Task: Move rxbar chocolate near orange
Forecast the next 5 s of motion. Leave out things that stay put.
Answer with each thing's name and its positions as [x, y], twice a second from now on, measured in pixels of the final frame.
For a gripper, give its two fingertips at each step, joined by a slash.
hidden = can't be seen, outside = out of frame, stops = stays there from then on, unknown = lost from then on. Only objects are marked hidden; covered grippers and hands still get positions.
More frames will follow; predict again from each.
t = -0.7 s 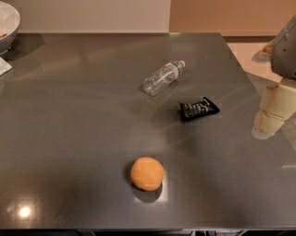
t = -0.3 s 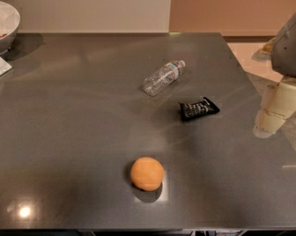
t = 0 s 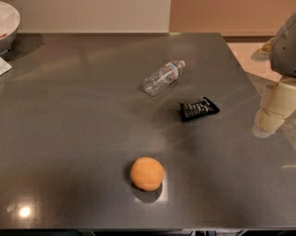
black chocolate rxbar: [198, 110] [198, 110] [198, 110] [198, 110] [198, 110] [198, 110] [198, 110] [198, 109] [198, 107] [195, 111] [193, 116]
robot gripper: [260, 134]/[253, 57] [252, 126]/[239, 59] [243, 123]/[228, 64] [234, 123]/[217, 70] [223, 124]/[208, 78] [215, 126]/[205, 87] [210, 122]/[203, 93] [208, 117]/[202, 97] [207, 112]/[203, 99] [205, 115]/[199, 100] [204, 119]/[196, 105]

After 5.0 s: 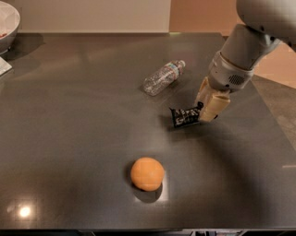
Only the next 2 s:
black chocolate rxbar: [193, 116] [190, 128] [190, 140] [190, 149] [189, 154]
robot gripper: [204, 119]/[196, 105] [205, 131]/[195, 115] [205, 141]/[194, 125] [206, 150]/[193, 133] [206, 155]/[192, 137]

